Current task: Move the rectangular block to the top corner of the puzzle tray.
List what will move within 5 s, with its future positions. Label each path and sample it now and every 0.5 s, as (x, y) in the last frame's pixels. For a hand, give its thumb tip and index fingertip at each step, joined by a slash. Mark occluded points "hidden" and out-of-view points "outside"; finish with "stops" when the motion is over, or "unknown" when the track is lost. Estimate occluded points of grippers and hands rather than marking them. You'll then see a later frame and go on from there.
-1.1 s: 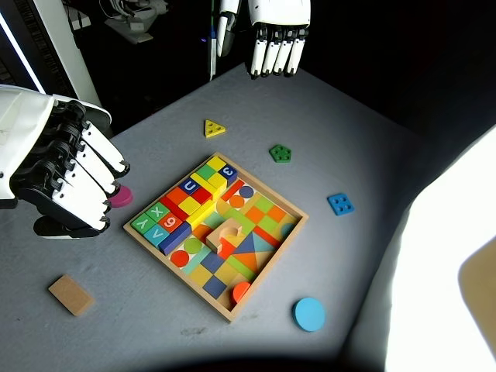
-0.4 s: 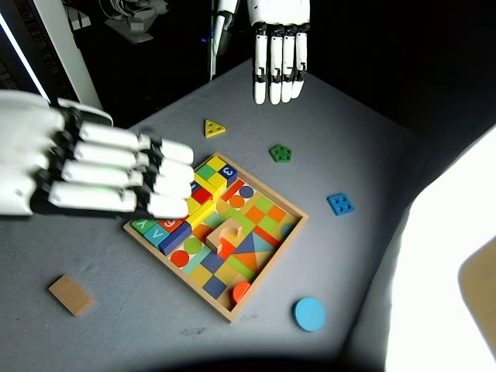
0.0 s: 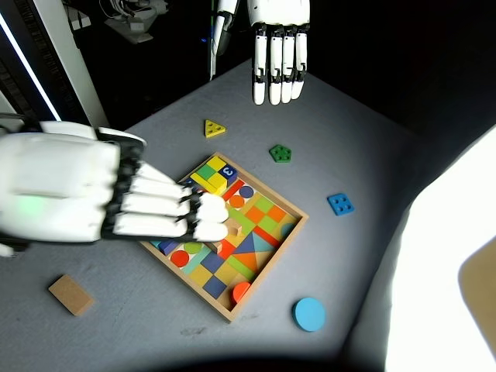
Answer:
wooden block with arch cutout: (224, 236) (224, 236) (224, 236) hidden hidden hidden hidden hidden hidden hidden (232, 291)
left robot hand: (155, 183)/(206, 198) (201, 184)/(247, 195) (209, 205)/(249, 212) (206, 223)/(243, 222) (204, 230)/(241, 230) (201, 238)/(239, 238) (202, 250)/(240, 252) (206, 270)/(245, 272) (207, 277)/(248, 281) (209, 272)/(255, 283) (184, 234)/(242, 246)

